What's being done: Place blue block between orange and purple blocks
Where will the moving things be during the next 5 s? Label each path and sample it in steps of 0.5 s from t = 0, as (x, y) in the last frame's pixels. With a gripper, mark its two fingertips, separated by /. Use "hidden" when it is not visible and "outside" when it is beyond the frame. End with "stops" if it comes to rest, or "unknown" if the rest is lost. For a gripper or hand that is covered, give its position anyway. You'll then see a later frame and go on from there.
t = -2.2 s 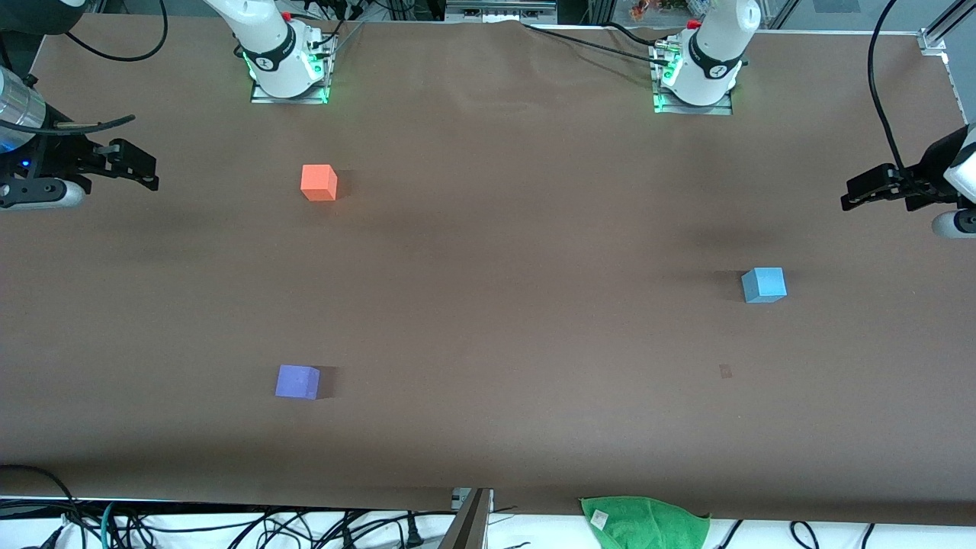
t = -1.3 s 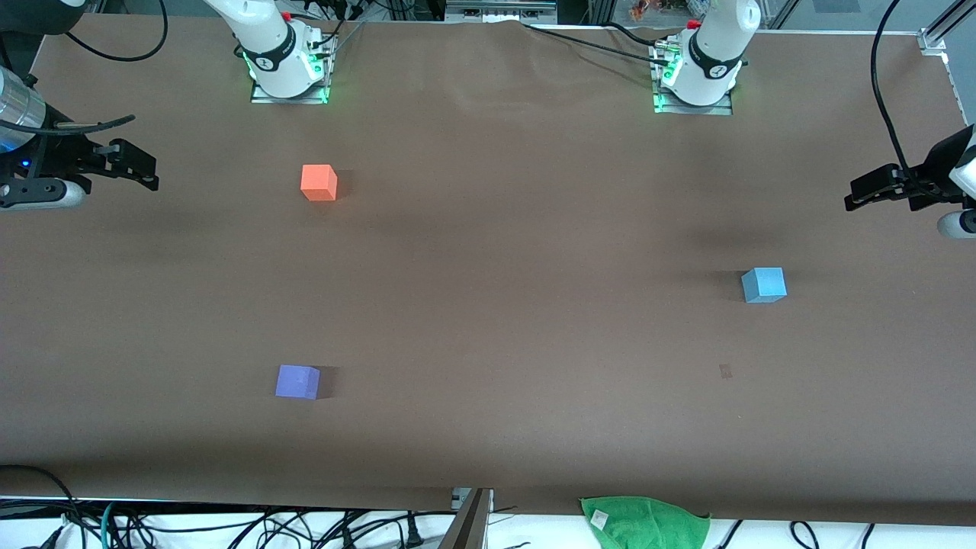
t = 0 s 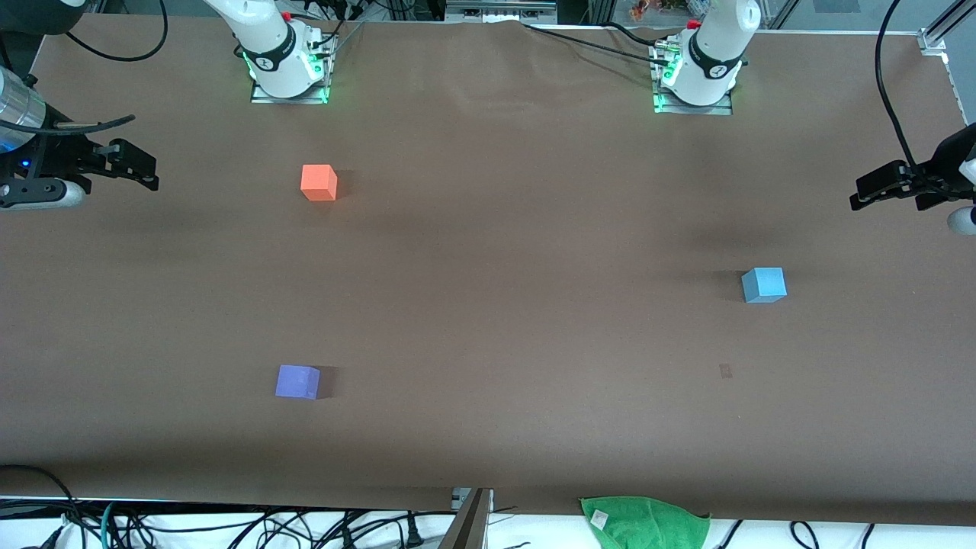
light blue block: (764, 285) (764, 285) (764, 285) (764, 285) (764, 285) (764, 285) (764, 285) (748, 281) (726, 274) hidden hidden
robot's left gripper: (855, 203)/(916, 202) (852, 199)/(912, 198) (823, 212)/(877, 211) (789, 259)/(835, 257) (753, 284)/(795, 282) (747, 285)/(787, 284) (746, 285)/(775, 284) (761, 282)/(786, 282) (701, 268)/(729, 270) (542, 250)/(569, 250) (473, 239)/(496, 242)

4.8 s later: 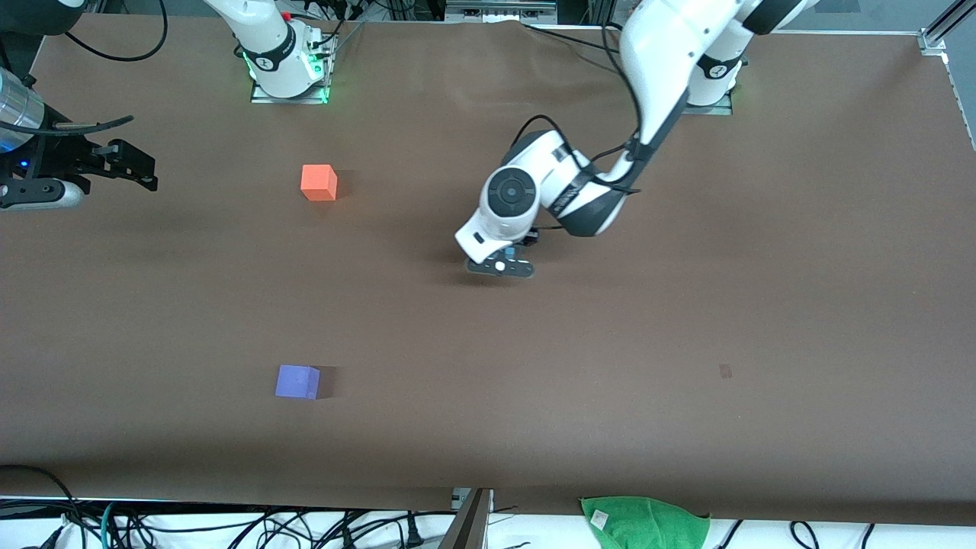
robot's left gripper: (488, 239)/(512, 242) (467, 244)/(492, 246) (468, 248)/(508, 249) (520, 229)/(567, 229) (640, 251)/(689, 250) (783, 269)/(833, 261) (827, 257)/(886, 248) (842, 207)/(903, 207) (866, 226)/(929, 224) (843, 218)/(905, 219) (854, 218)/(917, 217)
robot's right gripper: (92, 188)/(153, 185) (91, 188)/(153, 185) (90, 189)/(152, 187) (101, 199)/(161, 196) (138, 214)/(194, 208) (265, 235)/(317, 236) (355, 258)/(402, 263) (427, 255)/(469, 260) (455, 246)/(495, 250) stops

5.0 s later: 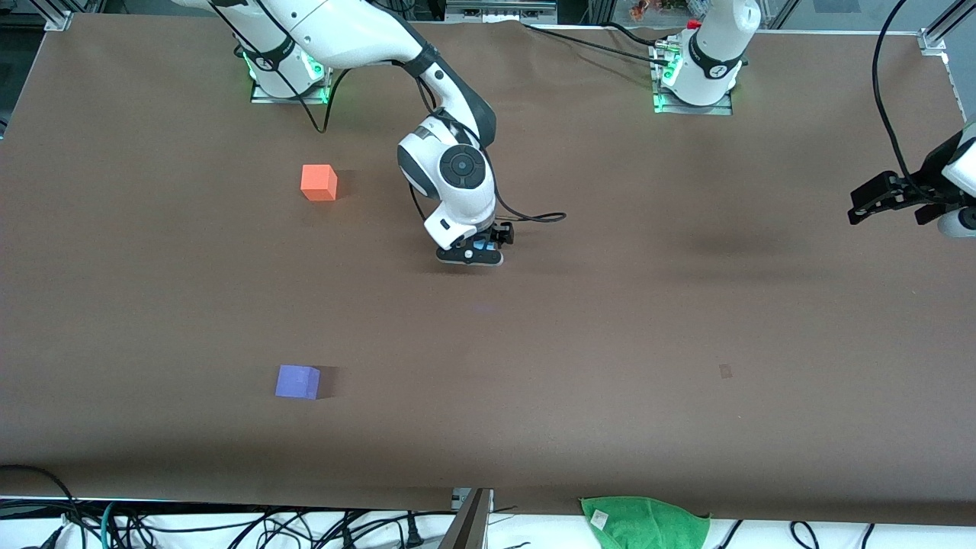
light blue block: (480, 247) (480, 247) (428, 264) (329, 279) (297, 281) (307, 273) stops
robot's right gripper: (460, 243)/(497, 246) (468, 246)/(490, 248) (422, 266)/(446, 269) (292, 282)/(318, 283) (278, 281)/(299, 282) (295, 271)/(315, 271) (292, 274)/(322, 272) (219, 272)/(266, 266) (156, 234)/(212, 227) (122, 214)/(184, 206) (52, 176)/(120, 171)

